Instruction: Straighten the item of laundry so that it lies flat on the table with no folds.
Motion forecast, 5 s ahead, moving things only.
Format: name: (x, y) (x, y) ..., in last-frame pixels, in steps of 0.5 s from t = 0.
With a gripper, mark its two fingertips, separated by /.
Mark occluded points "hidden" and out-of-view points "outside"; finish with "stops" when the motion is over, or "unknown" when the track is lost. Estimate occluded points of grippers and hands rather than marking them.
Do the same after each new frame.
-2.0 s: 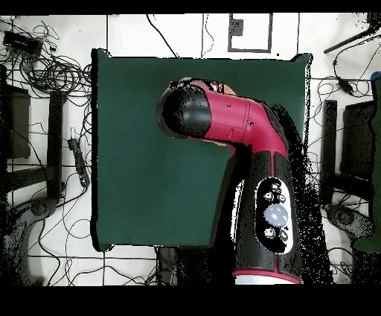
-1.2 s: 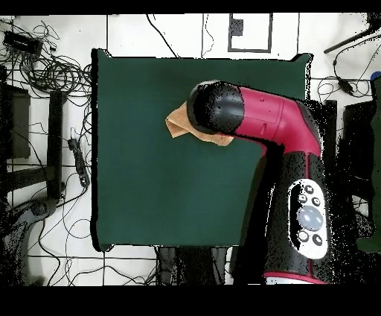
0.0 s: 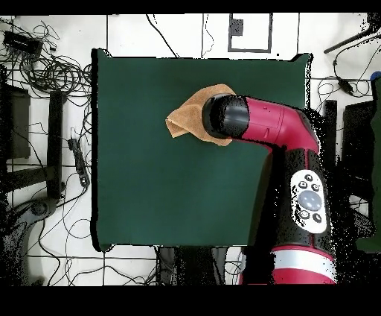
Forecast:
tan towel: (208, 115) (208, 115) (208, 115) (208, 115) (207, 116) (207, 116) (207, 116) (207, 116) (207, 117) (206, 119) (204, 125)
gripper: (226, 104)/(240, 104) (215, 105)/(228, 105) (206, 106)/(219, 106) (204, 108)/(216, 108) (201, 112)/(213, 112) (200, 113)/(212, 113) (204, 113)/(208, 113) (205, 114)/(206, 114) (205, 114)/(205, 114) (203, 116)/(204, 116) (200, 122)/(201, 122)

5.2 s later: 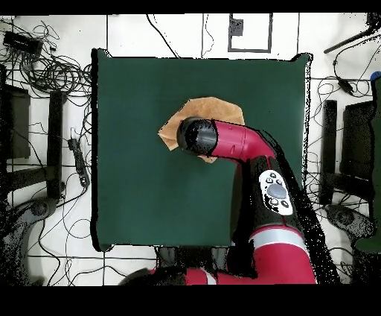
tan towel: (203, 127) (201, 134) (200, 139) (200, 150) (200, 162) (201, 171) (202, 176) (203, 175) (202, 160) (200, 152) (200, 152)
gripper: (198, 126)/(199, 126) (196, 135)/(196, 135) (194, 141)/(195, 141) (194, 152)/(195, 152) (195, 162)/(195, 162) (197, 166)/(197, 166) (196, 174)/(196, 174) (200, 168)/(200, 168) (193, 155)/(209, 157) (190, 135)/(206, 137) (196, 119)/(211, 120)

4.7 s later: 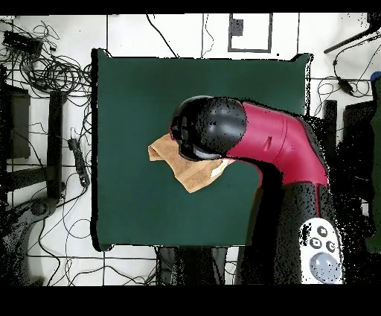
gripper: (192, 129)/(207, 130) (198, 115)/(213, 116) (196, 117)/(211, 118) (200, 116)/(215, 118) (206, 103)/(221, 107) (207, 97)/(220, 104) (210, 101)/(222, 110) (213, 106)/(223, 115) (209, 123)/(219, 132) (206, 131)/(215, 140) (212, 136)/(221, 146)

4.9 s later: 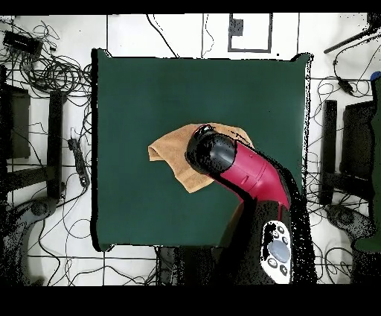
gripper: (211, 135)/(220, 145) (213, 143)/(221, 152) (213, 145)/(222, 154) (225, 148)/(232, 157) (227, 156)/(234, 165) (215, 160)/(222, 169) (204, 161)/(211, 170) (200, 161)/(207, 169) (193, 172)/(200, 181) (193, 181)/(201, 189) (203, 183)/(210, 191)

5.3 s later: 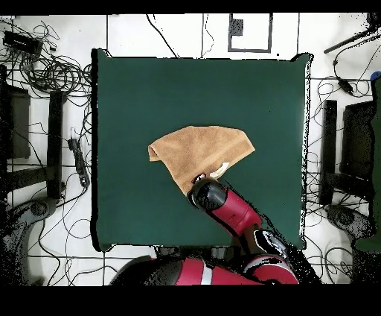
gripper: (204, 182)/(211, 191) (204, 182)/(211, 191) (202, 181)/(209, 190) (202, 178)/(209, 186) (205, 175)/(212, 184) (216, 174)/(222, 183) (218, 174)/(225, 182) (218, 173)/(225, 182) (221, 175)/(221, 175) stops

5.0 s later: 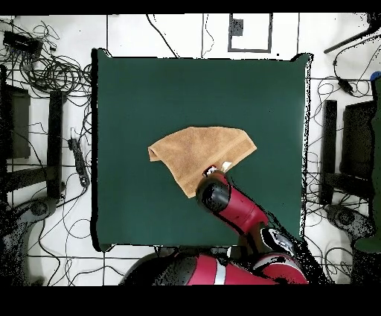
tan towel: (202, 155) (202, 155) (202, 156) (208, 165) (215, 173) (219, 178) (221, 180) stops
gripper: (221, 175)/(221, 175) (221, 175)/(221, 175) (222, 177)/(222, 177) (232, 189)/(232, 189) (240, 201)/(240, 201) (246, 203)/(246, 203) (251, 200)/(251, 200) (249, 200)/(249, 200) (245, 205)/(245, 205) (245, 210)/(245, 210) (246, 205)/(246, 205)

